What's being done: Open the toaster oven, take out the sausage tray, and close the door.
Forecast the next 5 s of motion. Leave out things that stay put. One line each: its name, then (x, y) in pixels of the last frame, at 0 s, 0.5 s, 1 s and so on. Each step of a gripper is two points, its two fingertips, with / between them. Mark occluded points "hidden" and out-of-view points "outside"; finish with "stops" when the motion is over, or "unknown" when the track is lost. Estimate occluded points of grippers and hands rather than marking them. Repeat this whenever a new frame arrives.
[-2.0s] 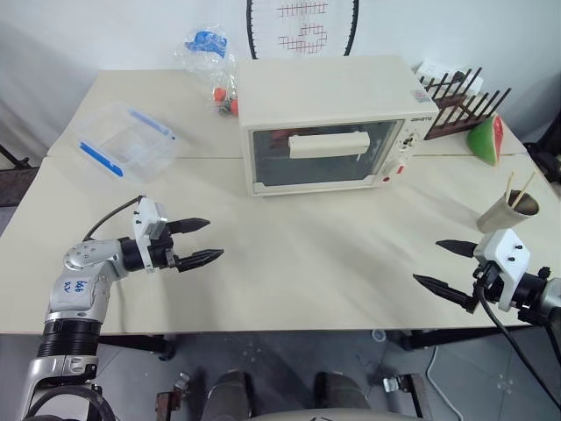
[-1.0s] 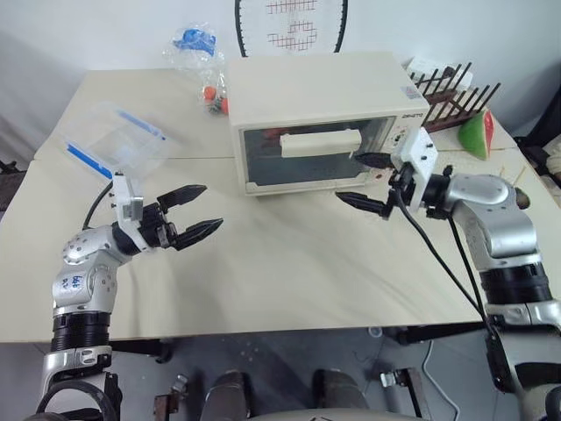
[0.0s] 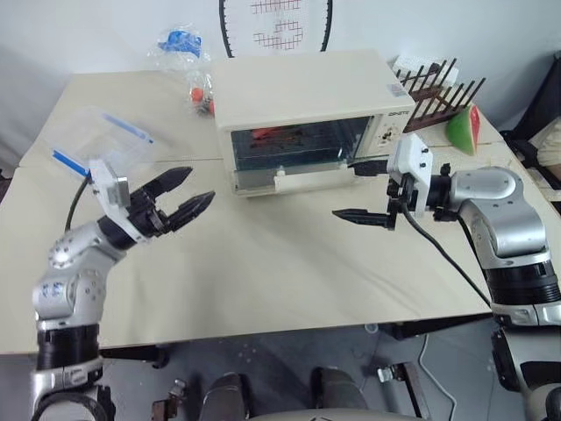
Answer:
glass toaster oven door with white handle: (302, 178) (300, 180) (314, 194) (323, 195) (324, 207) (323, 224) (312, 225) (301, 225) (301, 225) (301, 225) (294, 225)
ridged metal baking tray: (290, 130) (288, 130) (297, 131) (302, 132) (304, 132) (307, 132) (295, 132) (284, 132) (284, 132) (284, 132) (278, 136)
red sausage: (268, 131) (266, 132) (275, 134) (280, 133) (281, 134) (284, 134) (273, 133) (261, 135) (261, 135) (261, 135) (255, 137)
left gripper: (193, 168)/(215, 192) (235, 166)/(233, 175) (259, 169)/(259, 174) (269, 182)/(269, 186) (275, 204)/(275, 207) (279, 229)/(278, 232) (268, 213)/(269, 217) (227, 205)/(231, 209) (191, 191)/(224, 210) (192, 191)/(224, 209) (196, 185)/(227, 203)
right gripper: (348, 167)/(332, 212) (345, 168)/(329, 213) (357, 201)/(337, 245) (362, 222)/(350, 261) (375, 219)/(364, 261) (375, 168)/(354, 216) (358, 146)/(329, 160) (316, 134)/(299, 138) (305, 138)/(294, 144) (297, 144)/(295, 147) (292, 150)/(291, 153)

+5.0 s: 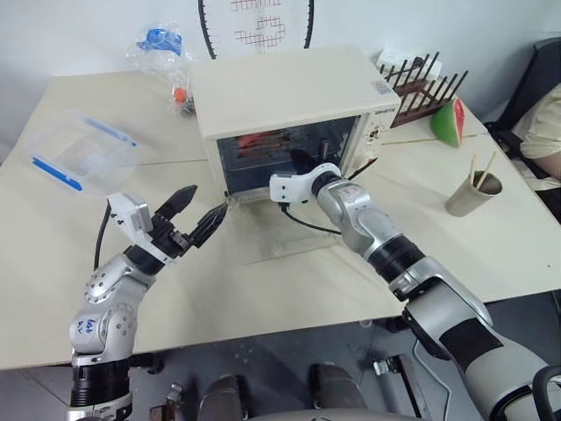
glass toaster oven door with white handle: (294, 225) (291, 225) (294, 225) (297, 225) (301, 225) (307, 225) (310, 224) stops
ridged metal baking tray: (278, 136) (278, 151) (282, 166) (292, 180) (302, 190) (297, 203) (293, 211) (292, 215) (289, 224) (288, 235) (286, 250)
red sausage: (255, 137) (260, 145) (267, 158) (274, 172) (279, 182) (272, 195) (278, 212) (290, 225) (297, 239) (297, 250) (296, 266)
left gripper: (196, 185)/(227, 203) (204, 183)/(231, 201) (211, 192)/(236, 209) (217, 196)/(238, 210) (216, 203)/(234, 206) (240, 210)/(238, 217) (242, 212)/(239, 218) (243, 214)/(240, 219) (244, 224)/(241, 228) (247, 234)/(244, 238) (248, 247)/(244, 251)
right gripper: (292, 150)/(291, 153) (295, 164)/(294, 168) (303, 180)/(302, 183) (310, 194)/(310, 198) (316, 207)/(316, 211) (315, 218)/(316, 223) (311, 227)/(312, 231) (311, 230)/(311, 235) (309, 238)/(310, 242) (309, 245)/(311, 257) (317, 236)/(321, 279)

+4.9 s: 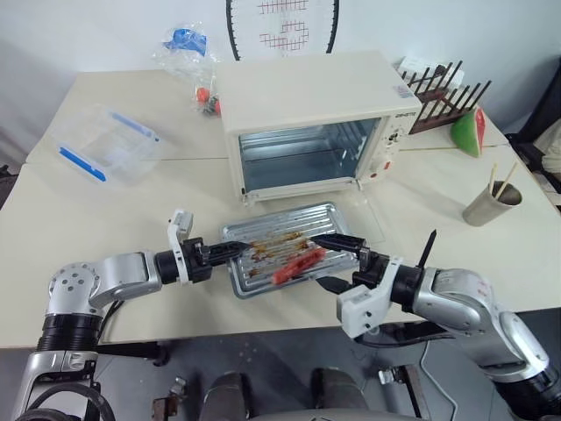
glass toaster oven door with white handle: (312, 224) (311, 224) (312, 224) (310, 224) (311, 219) (308, 185) (305, 160) (312, 159) (319, 159) (323, 159) (313, 160)
ridged metal baking tray: (288, 249) (271, 252) (241, 249) (205, 270) (163, 275) (163, 283) (207, 281) (279, 265) (310, 258) (317, 258) (311, 257)
red sausage: (299, 265) (281, 266) (254, 261) (229, 280) (199, 282) (198, 290) (233, 292) (289, 284) (315, 280) (323, 282) (317, 281)
left gripper: (251, 246)/(247, 249) (232, 253)/(229, 257) (200, 259)/(197, 264) (168, 288)/(167, 294) (130, 302)/(131, 308) (129, 307)/(130, 313) (170, 292)/(168, 298) (237, 262)/(235, 267) (268, 250)/(264, 253) (283, 241)/(272, 248) (256, 237)/(247, 242)
right gripper: (309, 239)/(316, 280) (349, 226)/(347, 271) (400, 218)/(393, 248) (377, 235)/(378, 239) (356, 233)/(357, 237) (361, 185)/(361, 188) (364, 167)/(364, 171) (375, 228)/(376, 232) (403, 238)/(403, 241) (412, 233)/(413, 236) (406, 234)/(406, 239)

